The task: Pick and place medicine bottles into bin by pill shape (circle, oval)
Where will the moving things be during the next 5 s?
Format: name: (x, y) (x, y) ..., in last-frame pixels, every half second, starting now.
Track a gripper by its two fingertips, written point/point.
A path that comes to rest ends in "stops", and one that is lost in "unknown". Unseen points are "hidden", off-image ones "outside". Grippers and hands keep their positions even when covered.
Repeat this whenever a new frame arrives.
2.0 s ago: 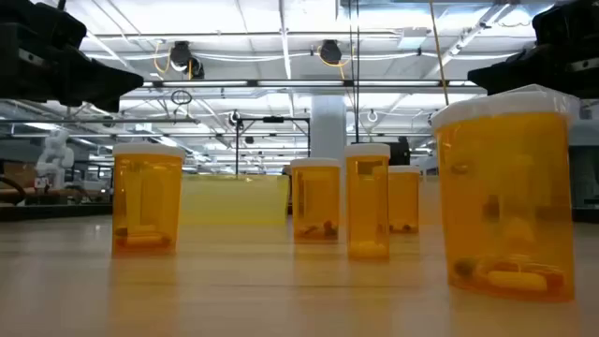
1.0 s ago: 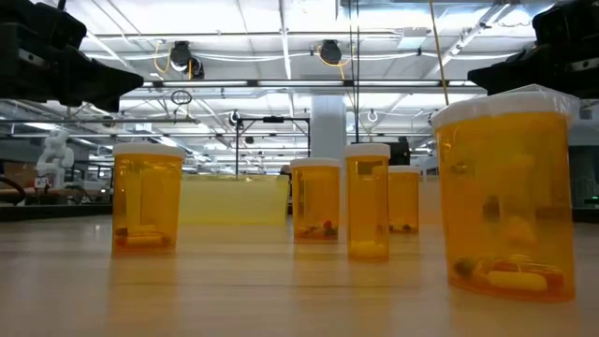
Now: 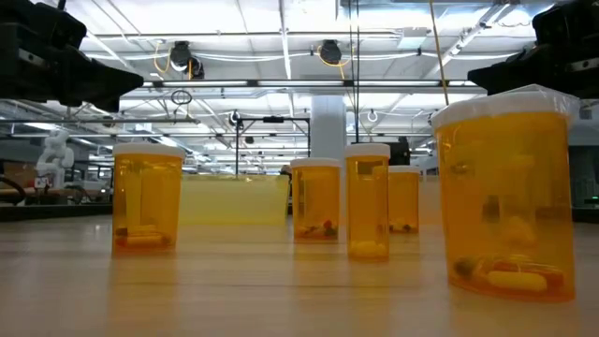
robot's left gripper: (141, 82)/(138, 81) (141, 82)/(138, 81) (141, 82)/(138, 81) (141, 82)/(138, 81) (141, 82)/(138, 81) (141, 82)/(138, 81) (141, 83)/(138, 81) (142, 71)/(140, 69) (156, 19)/(153, 17) (187, 2)/outside outside
robot's right gripper: (474, 87)/(474, 87) (474, 86)/(474, 86) (474, 86)/(474, 86) (474, 86)/(474, 86) (474, 86)/(474, 86) (474, 86)/(474, 86) (473, 87)/(473, 87) (473, 87)/(473, 87) (473, 86)/(473, 86) (470, 88)/(470, 88) (465, 16)/(465, 16)

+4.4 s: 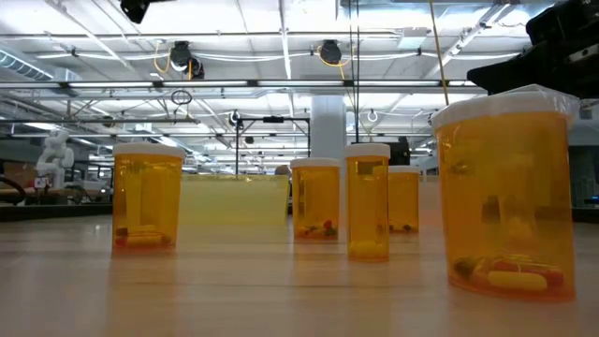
robot's left gripper: outside outside outside (196, 15)/(195, 12) (206, 54)/(204, 49) (208, 48)/(199, 32) (189, 110)/(168, 102) (180, 157)/(155, 162) (169, 178)/(145, 191) (168, 180)/(150, 189) (166, 182)/(156, 187)
robot's right gripper: (473, 86)/(473, 86) (468, 33)/(468, 33) outside (406, 4)/(406, 4) (403, 16)/(403, 16) stops

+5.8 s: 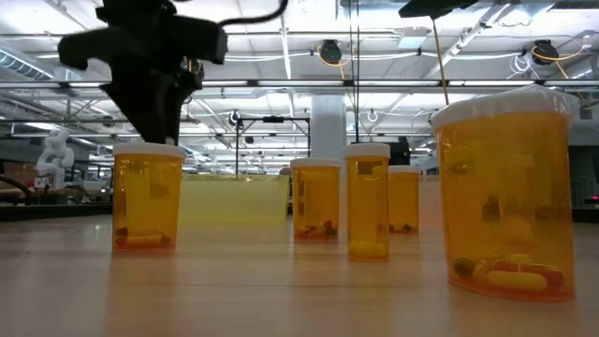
slim amber pill bottle: (162, 169) (181, 120) (192, 116) hidden hidden hidden hidden hidden hidden hidden hidden
robot's left gripper: (173, 150)/(163, 151) (189, 99)/(181, 98) (199, 107)/(196, 108) (189, 131)/(189, 132) (184, 155)/(186, 157) (181, 185)/(183, 188) (187, 186)/(189, 190) (186, 178)/(190, 186) (195, 139)/(202, 145) (214, 84)/(219, 82) (216, 69)/(217, 64)
robot's right gripper: (401, 13)/(401, 13) (401, 12)/(401, 12) (400, 10)/(400, 10) (403, 16)/(403, 16) (403, 15)/(403, 15) (398, 6)/(398, 6) (401, 11)/(401, 11) (403, 15)/(403, 15) (399, 32)/(399, 32) (403, 76)/(403, 76) (410, 114)/(408, 119)

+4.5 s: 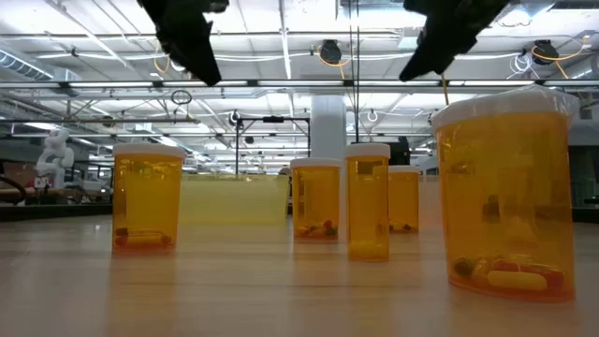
wide amber pill bottle: (402, 199) (402, 199) (402, 199) (402, 199) (399, 190) (389, 150) (384, 120) (394, 149) hidden hidden hidden
robot's left gripper: (214, 84)/(219, 82) (216, 69)/(217, 64) (216, 70)/(217, 65) (216, 68)/(216, 62) (216, 68)/(216, 62) (216, 68)/(216, 62) (217, 68)/(217, 61) (217, 67)/(218, 61) (226, 61)/(228, 52) stops
robot's right gripper: (403, 76)/(403, 76) (410, 114)/(408, 119) (392, 140)/(383, 149) (400, 173)/(389, 177) (396, 175)/(389, 177) (389, 118)/(383, 128) (384, 98)/(385, 104) (391, 132)/(398, 133) (407, 159)/(415, 159) (412, 167)/(421, 167) (417, 174)/(427, 174)

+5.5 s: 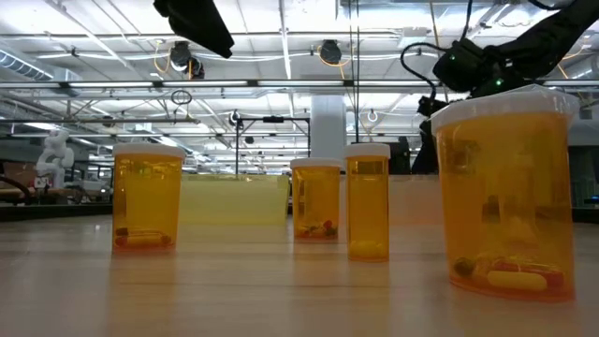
wide amber pill bottle: (315, 199) (315, 199) (315, 199) (315, 199) (315, 199) (315, 199) (315, 199) (314, 193) (320, 146) (334, 106) (342, 115)
robot's left gripper: (231, 56)/(233, 47) (229, 55)/(232, 43) (221, 56)/(221, 43) (215, 65)/(214, 55) (214, 66)/(212, 56) (216, 65)/(213, 57) (217, 66)/(214, 58) (217, 66)/(214, 58) (218, 66)/(215, 57) (215, 64)/(215, 52) (205, 54)/(203, 37)
robot's right gripper: (415, 167)/(426, 167) (398, 115)/(405, 124) (368, 60)/(362, 77) (350, 54)/(327, 78) (323, 111)/(299, 127) (321, 147)/(295, 161) (325, 172)/(298, 180) (321, 171)/(302, 176) (328, 125)/(309, 135) (343, 83)/(331, 91) (342, 102)/(338, 106)

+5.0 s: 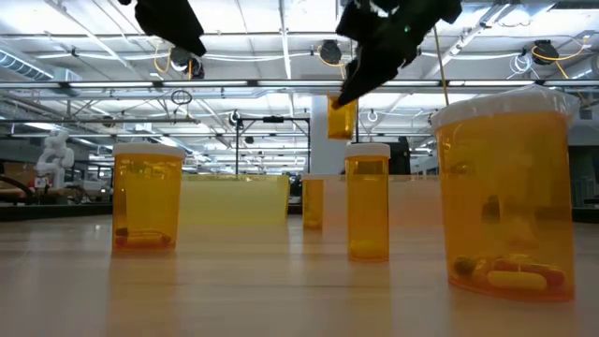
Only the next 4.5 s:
robot's left gripper: (205, 54)/(203, 37) (200, 45)/(198, 26) (202, 45)/(199, 27) (207, 49)/(205, 33) (207, 48)/(206, 32) (208, 47)/(207, 31) (213, 37)/(213, 16) (200, 36)/(193, 7) (54, 73)/outside (6, 137)/outside
robot's right gripper: (342, 102)/(338, 106) (359, 144)/(361, 144) (368, 162)/(370, 162) (372, 170)/(375, 170) (374, 173)/(378, 173) (373, 183)/(377, 183) (367, 160)/(372, 160) (387, 100)/(389, 104) (390, 90)/(390, 96) (390, 89)/(390, 95)

